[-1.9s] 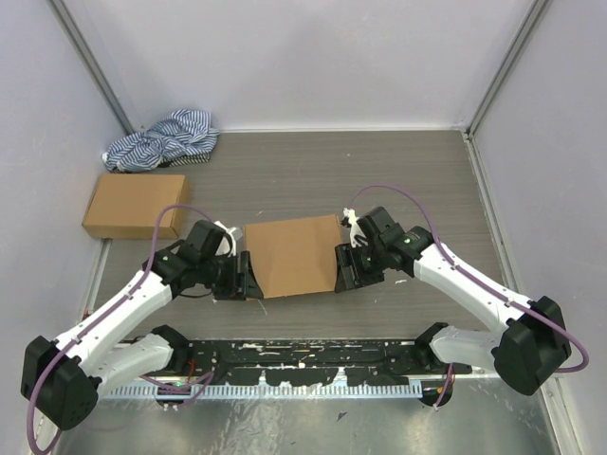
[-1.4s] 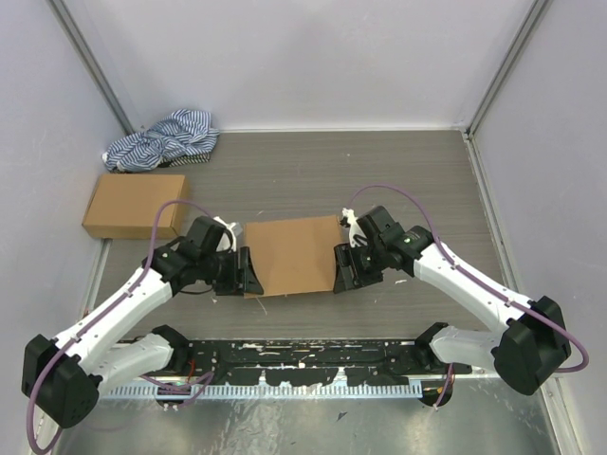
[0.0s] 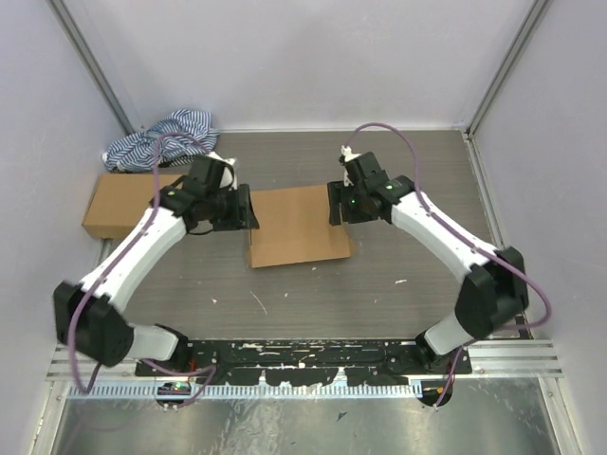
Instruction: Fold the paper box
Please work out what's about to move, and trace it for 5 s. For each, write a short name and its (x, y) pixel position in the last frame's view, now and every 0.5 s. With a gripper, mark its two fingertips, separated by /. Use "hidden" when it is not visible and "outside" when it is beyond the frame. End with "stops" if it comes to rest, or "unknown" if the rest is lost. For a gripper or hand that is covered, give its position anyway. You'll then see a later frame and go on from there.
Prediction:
brown cardboard box: (299, 227) (294, 215) (291, 206) stops
robot's left gripper: (241, 228)/(257, 226) (248, 240)/(263, 238) (248, 222)/(265, 220) (238, 216)/(258, 214) (240, 232)/(259, 229) (242, 235)/(260, 233) (241, 240)/(258, 238) (241, 232)/(261, 231) (244, 236)/(263, 235) (247, 239)/(264, 238) (247, 242)/(264, 241)
robot's right gripper: (331, 221)/(354, 219) (320, 221)/(339, 219) (320, 208)/(339, 207) (325, 216)/(349, 216) (330, 232)/(353, 232) (327, 231)/(348, 231) (325, 233)/(345, 232) (320, 231)/(346, 230) (318, 234)/(340, 233) (321, 237)/(342, 235) (323, 240)/(344, 239)

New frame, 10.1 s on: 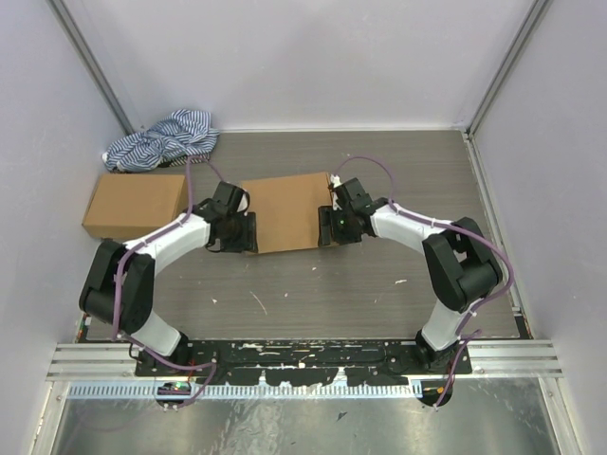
brown cardboard box: (288, 213) (290, 210) (291, 210) (290, 215) (294, 230) (289, 234) (285, 238) (280, 237) (276, 228) (275, 201) (272, 173)
robot's left gripper: (241, 250)/(256, 249) (238, 246)/(252, 244) (258, 249)/(258, 249) (258, 253)/(258, 253) (258, 243)/(258, 243) (248, 249)/(249, 249) (248, 290)/(250, 289) (270, 289)/(271, 289) (279, 265)/(282, 264) (278, 235)/(280, 235) (271, 187)/(274, 185)
robot's right gripper: (320, 244)/(339, 242) (325, 236)/(346, 234) (298, 153)/(298, 153) (291, 175)/(292, 175) (305, 206)/(306, 206) (311, 222)/(312, 222) (341, 236)/(342, 236) (321, 233)/(321, 233) (326, 202)/(335, 202) (353, 215)/(363, 215) (357, 220)/(367, 221)

